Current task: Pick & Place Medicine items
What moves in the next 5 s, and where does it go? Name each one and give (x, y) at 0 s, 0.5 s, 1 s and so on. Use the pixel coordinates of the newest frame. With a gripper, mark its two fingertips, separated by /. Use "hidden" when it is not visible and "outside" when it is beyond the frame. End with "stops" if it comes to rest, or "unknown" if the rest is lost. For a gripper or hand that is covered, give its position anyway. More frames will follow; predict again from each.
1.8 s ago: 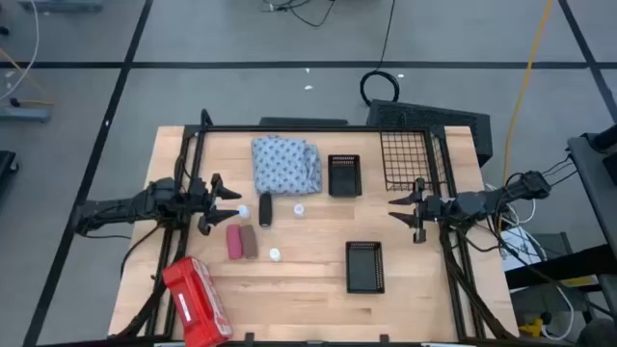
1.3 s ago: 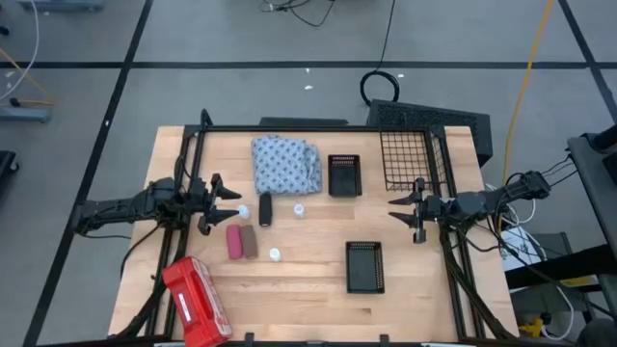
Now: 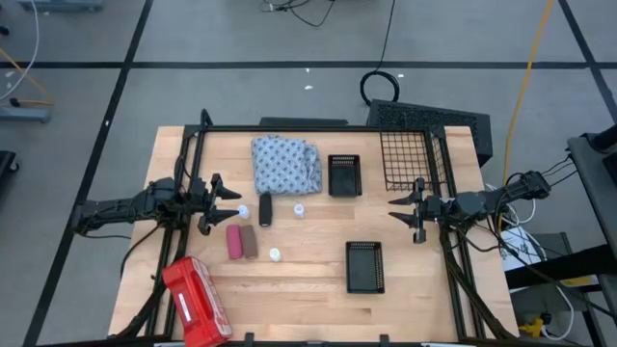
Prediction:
robot's left gripper: (242, 198)/(239, 212) (242, 198)/(239, 212) (242, 198)/(239, 212) (242, 198)/(239, 212) (242, 198)/(239, 212) (241, 192)/(238, 207) (241, 194)/(236, 204) (236, 200)/(235, 209) (217, 226)/(229, 231) (221, 240)/(234, 243) (230, 246)/(244, 249)

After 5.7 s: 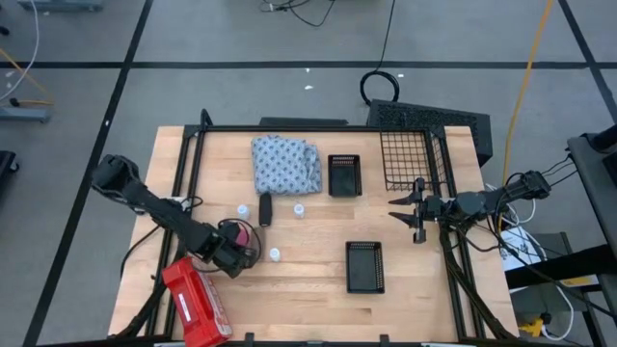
pink bandage roll: (240, 241) (272, 223) (304, 204) (335, 186) (336, 197) (336, 197) (336, 197) (336, 195) (336, 194) (337, 194) (347, 219)
robot's left gripper: (237, 253)/(242, 254) (270, 225)/(274, 228) (319, 185)/(321, 190) (337, 193)/(337, 198) (339, 200)/(339, 208) (337, 201)/(337, 209) (338, 199)/(338, 207) (337, 196)/(338, 205) (337, 196)/(337, 205) (337, 195)/(337, 203) (332, 190)/(333, 199)
robot's right gripper: (386, 215)/(387, 207) (386, 215)/(387, 207) (386, 215)/(387, 207) (386, 215)/(387, 207) (394, 207)/(393, 199) (405, 194)/(403, 187) (373, 199)/(375, 187) (342, 196)/(349, 177) (335, 195)/(339, 180) (336, 193)/(336, 188) (341, 199)/(341, 195)

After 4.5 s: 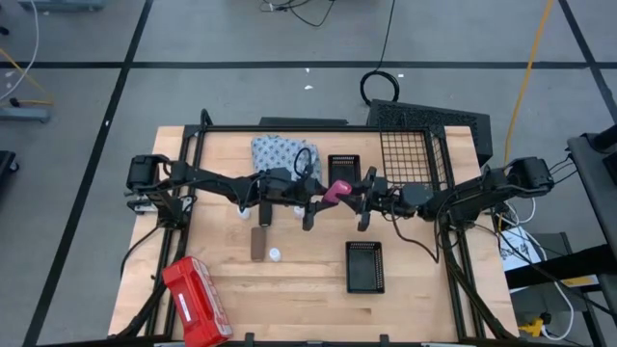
pink bandage roll: (337, 194) (347, 219) (356, 245) (365, 271) (370, 274) stops
robot's left gripper: (337, 195)/(337, 203) (332, 190)/(333, 199) (324, 185)/(324, 194) (321, 187)/(322, 195) stops
robot's right gripper: (336, 193)/(336, 188) (341, 199)/(341, 195) (355, 236)/(354, 232) (364, 270)/(364, 266) (372, 275)/(371, 271) (375, 275)/(373, 269) (374, 276)/(372, 267) (372, 272)/(370, 260) (372, 274)/(369, 259) (375, 282)/(367, 266) (368, 277)/(367, 267)

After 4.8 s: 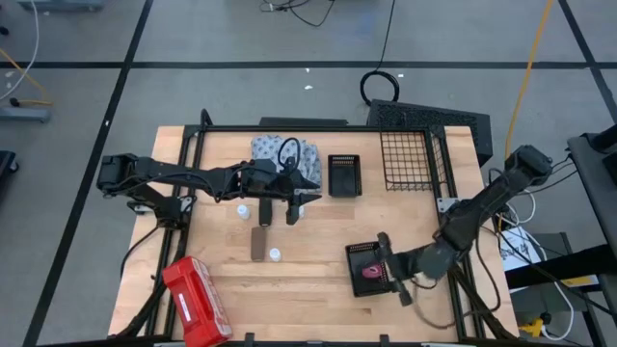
pink bandage roll: (372, 272) (371, 271) (370, 267) stops
robot's left gripper: (321, 188)/(321, 196) (319, 190)/(320, 198) (319, 190)/(320, 198) (319, 190)/(320, 198) (319, 190)/(319, 198) (318, 191)/(319, 199) (313, 191)/(313, 199) (282, 189)/(285, 196) (253, 233)/(258, 238) (248, 245)/(259, 251) (248, 248)/(265, 253)
robot's right gripper: (365, 283)/(361, 268) (371, 282)/(370, 275) (372, 274)/(372, 271) (368, 259)/(368, 258) (362, 233)/(362, 233) (369, 242)/(369, 242) (367, 252)/(367, 252) (373, 226)/(373, 226) (376, 219)/(376, 219) stops

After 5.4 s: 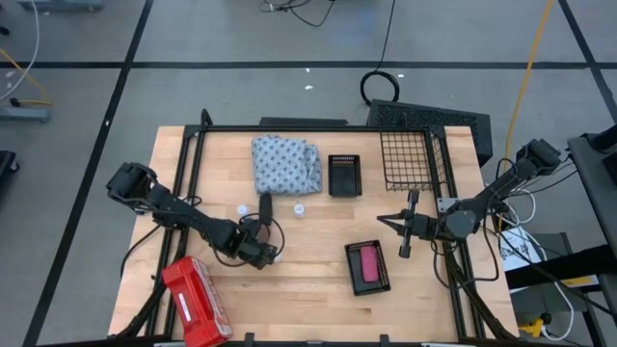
brown bandage roll: (259, 242) (276, 235) (292, 227) (308, 220) (319, 227) (329, 234) (334, 237) (334, 237) (334, 238) (342, 242) (354, 249)
robot's left gripper: (250, 248)/(263, 252) (254, 245)/(259, 247) (273, 229)/(277, 232) (312, 223)/(314, 230) (335, 238)/(335, 244) (336, 239)/(335, 246) (335, 239)/(335, 246) (335, 239)/(335, 246) (335, 239)/(335, 246) (325, 225)/(325, 243) (321, 218)/(323, 237)
robot's right gripper: (377, 218)/(377, 218) (377, 218)/(377, 218) (377, 218)/(377, 218) (376, 218)/(376, 218) (363, 233)/(363, 221) (350, 239)/(349, 220) (337, 246)/(335, 228) (335, 239)/(334, 229) (335, 237)/(334, 231) (344, 250)/(343, 243) (357, 258)/(357, 251)

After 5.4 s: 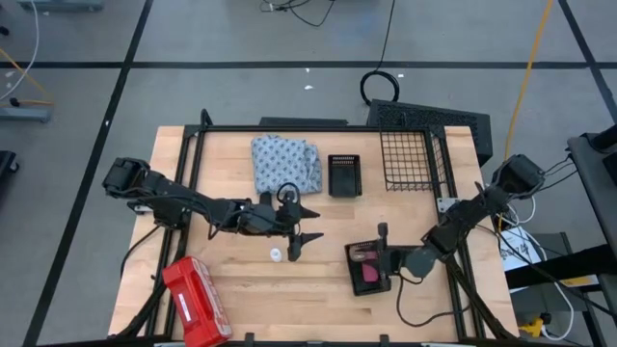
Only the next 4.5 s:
brown bandage roll: (363, 254) (362, 258) (360, 261) (358, 265) stops
robot's left gripper: (321, 216)/(323, 235) (321, 216)/(323, 234) (321, 216)/(323, 235) (321, 216)/(323, 235) (318, 216)/(321, 234) (287, 205)/(295, 219) (266, 199)/(279, 208) (260, 201)/(274, 207) (261, 207)/(275, 213) (260, 207)/(273, 212)
robot's right gripper: (355, 258)/(354, 252) (354, 258)/(354, 246) (355, 268)/(353, 252) (360, 277)/(356, 262) stops

